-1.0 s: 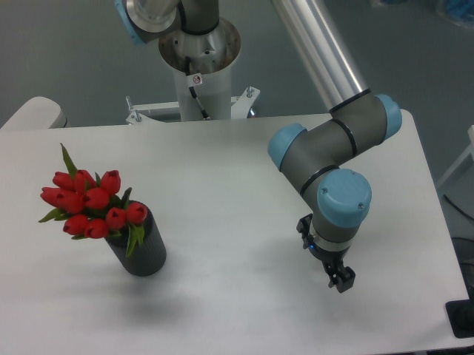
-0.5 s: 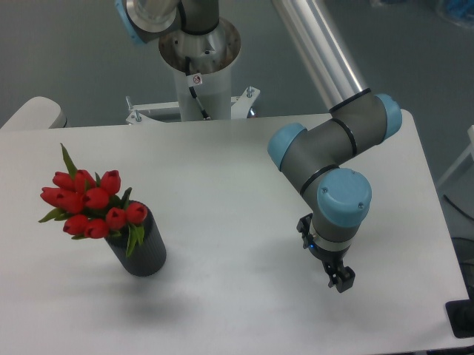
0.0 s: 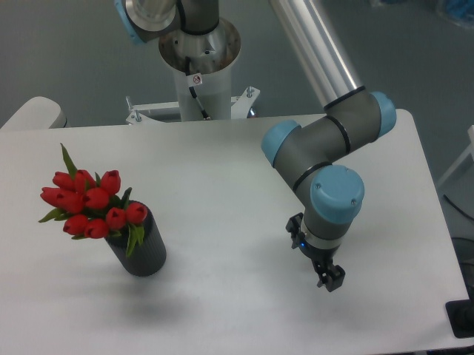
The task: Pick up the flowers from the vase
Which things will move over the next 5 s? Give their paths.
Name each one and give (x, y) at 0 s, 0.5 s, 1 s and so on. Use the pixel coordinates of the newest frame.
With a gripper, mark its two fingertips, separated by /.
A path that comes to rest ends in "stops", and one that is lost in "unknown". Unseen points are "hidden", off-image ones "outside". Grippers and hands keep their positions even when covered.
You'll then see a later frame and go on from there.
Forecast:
red tulip bouquet: (96, 209) (96, 209) (96, 209) (96, 209) (96, 209) (96, 210) (98, 215) (105, 219) (116, 204) (131, 192) (146, 189)
gripper: (325, 281)/(300, 246) (284, 268)/(260, 232) (252, 256)/(225, 221) (214, 245)/(183, 209) (168, 234)/(141, 195) (125, 235)/(103, 194) (110, 246)/(95, 213) (106, 230)/(106, 230) (108, 211)/(108, 211) (117, 206)/(117, 206) (126, 205)/(126, 205)

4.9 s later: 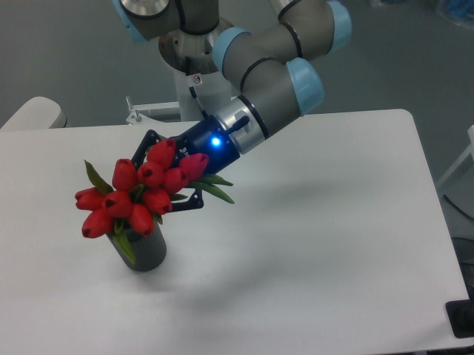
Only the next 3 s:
red tulip bouquet: (144, 189) (169, 187) (208, 197) (236, 223) (265, 249) (280, 259) (288, 260)
gripper: (126, 205)/(126, 205) (138, 198)/(138, 198) (186, 219)/(186, 219) (245, 246)/(245, 246) (272, 258)/(270, 257) (288, 248)/(288, 248) (300, 253)/(300, 253)

